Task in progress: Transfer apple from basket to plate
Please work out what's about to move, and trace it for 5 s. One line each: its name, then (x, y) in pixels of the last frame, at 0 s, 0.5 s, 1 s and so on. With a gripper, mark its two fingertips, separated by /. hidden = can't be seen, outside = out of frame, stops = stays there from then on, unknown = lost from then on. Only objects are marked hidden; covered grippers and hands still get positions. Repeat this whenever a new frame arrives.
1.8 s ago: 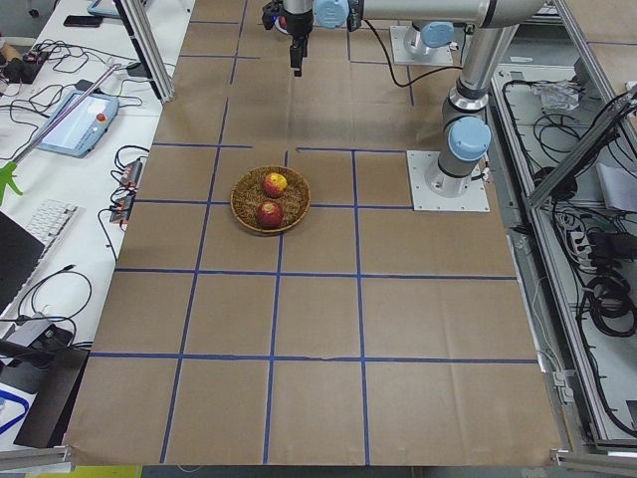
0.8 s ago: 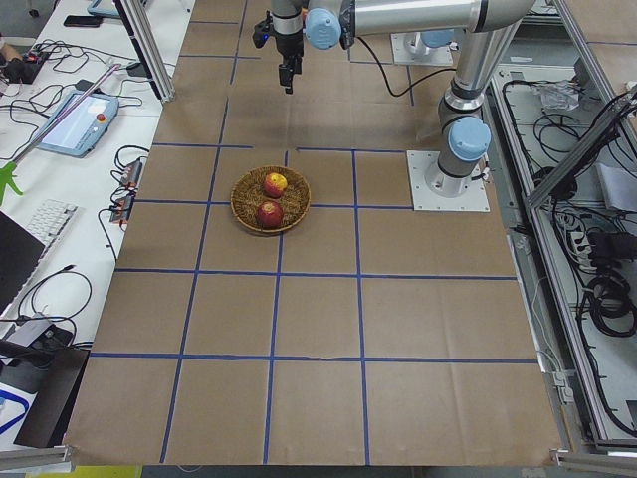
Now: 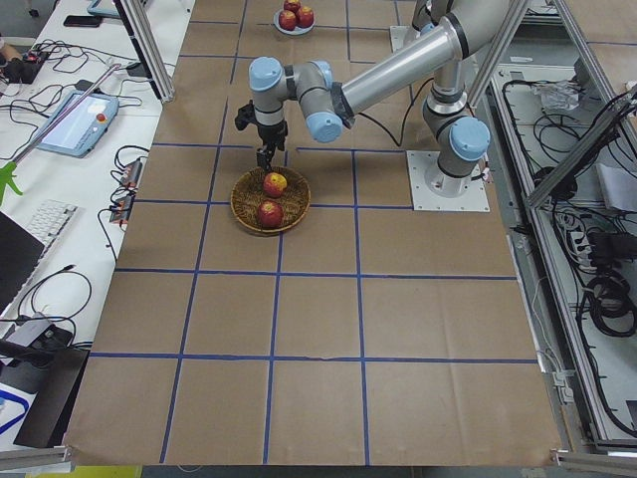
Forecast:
red-yellow apple: (275, 185) (275, 185) (275, 183) (277, 148) (279, 114) (282, 82) (285, 86) (287, 91) stops
robot's left gripper: (269, 172)/(281, 152) (268, 191)/(280, 171) (271, 199)/(281, 180) (269, 181)/(274, 170) (269, 112)/(273, 103) (280, 94)/(283, 86) (285, 101)/(288, 93) (287, 102)/(290, 94) (285, 100)/(290, 88) (278, 88)/(284, 73) (285, 91)/(291, 73)

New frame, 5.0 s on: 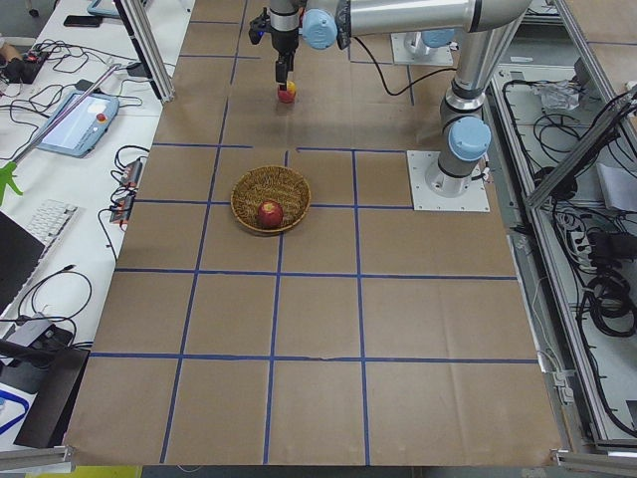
red-yellow apple: (287, 92) (287, 92) (287, 92) (287, 92) (287, 92) (287, 92) (287, 92) (286, 70) (284, 37) (284, 20) hidden
robot's left gripper: (284, 90)/(290, 72) (293, 95)/(298, 75) (295, 94)/(301, 74) (296, 88)/(302, 69) (299, 85)/(304, 65) (300, 85)/(304, 65) (298, 81)/(303, 61) stops
robot's right gripper: outside outside (300, 25)/(302, 11) (290, 60)/(292, 44) (288, 81)/(290, 65) (286, 96)/(288, 80) (286, 101)/(288, 86) (283, 96)/(284, 87) (280, 65)/(282, 56) (282, 13)/(283, 5) outside

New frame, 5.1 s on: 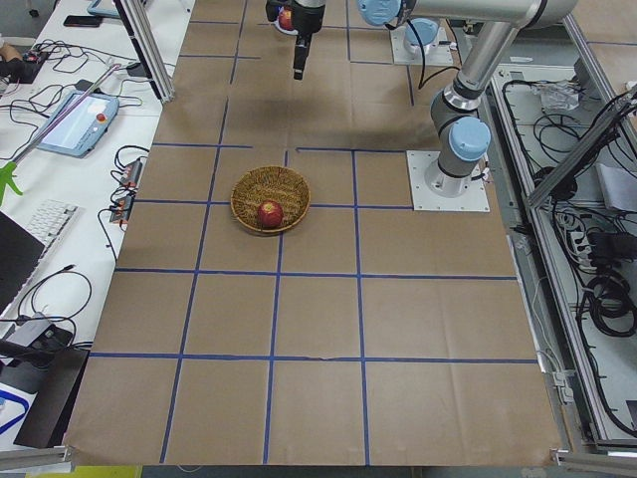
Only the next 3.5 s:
robot's right gripper: outside (298, 2)/outside (295, 8)/(296, 2) (294, 9)/(294, 2) (294, 7)/outside outside outside outside

